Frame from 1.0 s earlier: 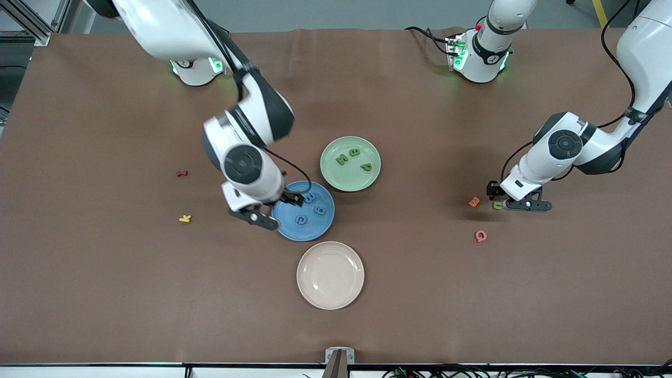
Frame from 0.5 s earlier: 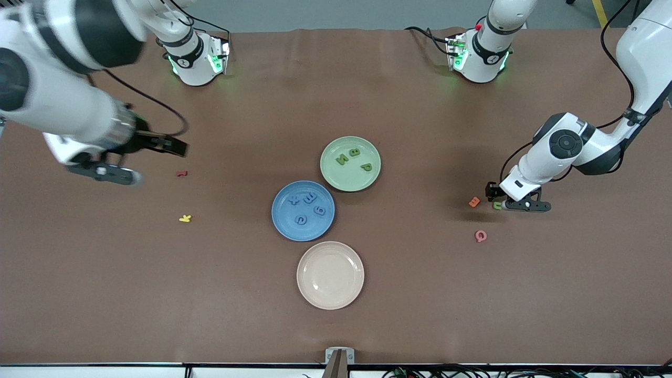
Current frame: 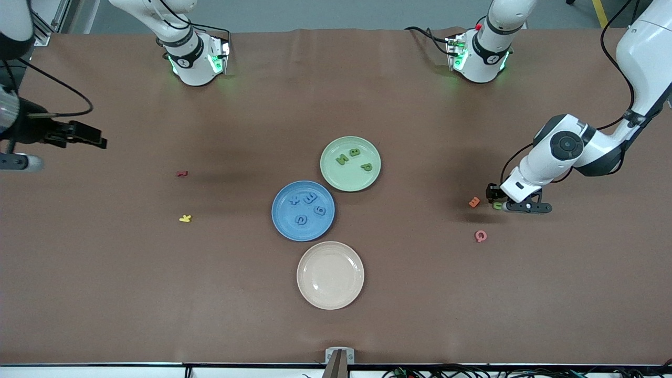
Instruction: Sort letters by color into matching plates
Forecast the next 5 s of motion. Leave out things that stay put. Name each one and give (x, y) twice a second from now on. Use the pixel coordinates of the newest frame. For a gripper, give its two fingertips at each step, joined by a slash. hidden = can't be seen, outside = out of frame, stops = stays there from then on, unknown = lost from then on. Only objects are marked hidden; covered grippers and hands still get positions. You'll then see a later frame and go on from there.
robot's left gripper: (491, 201)/(508, 202) (490, 202)/(507, 203) (491, 203)/(508, 204) (489, 206)/(505, 207) (490, 207)/(505, 208) (494, 208)/(502, 209) (488, 210)/(496, 211) (474, 201)/(482, 201) (434, 185)/(442, 184) (388, 161)/(396, 160) (354, 152)/(362, 149)
robot's right gripper: (66, 144)/(103, 144) (18, 138)/(63, 138) (11, 137)/(56, 137) (4, 137)/(50, 137) (0, 137)/(47, 138) stops

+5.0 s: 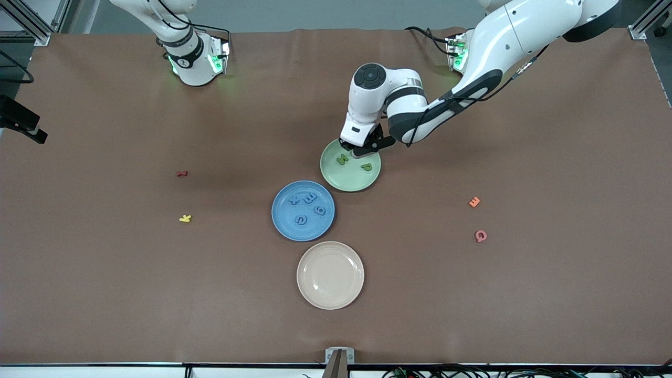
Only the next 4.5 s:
robot's left gripper: (354, 152)/(362, 149) (356, 172)/(380, 162) (403, 215)/(431, 205) (465, 238)/(496, 229) (486, 253)/(520, 245) (517, 238)/(553, 228) (567, 177)/(608, 168) (581, 139)/(626, 136) (555, 135)/(600, 135) (558, 134)/(602, 131)

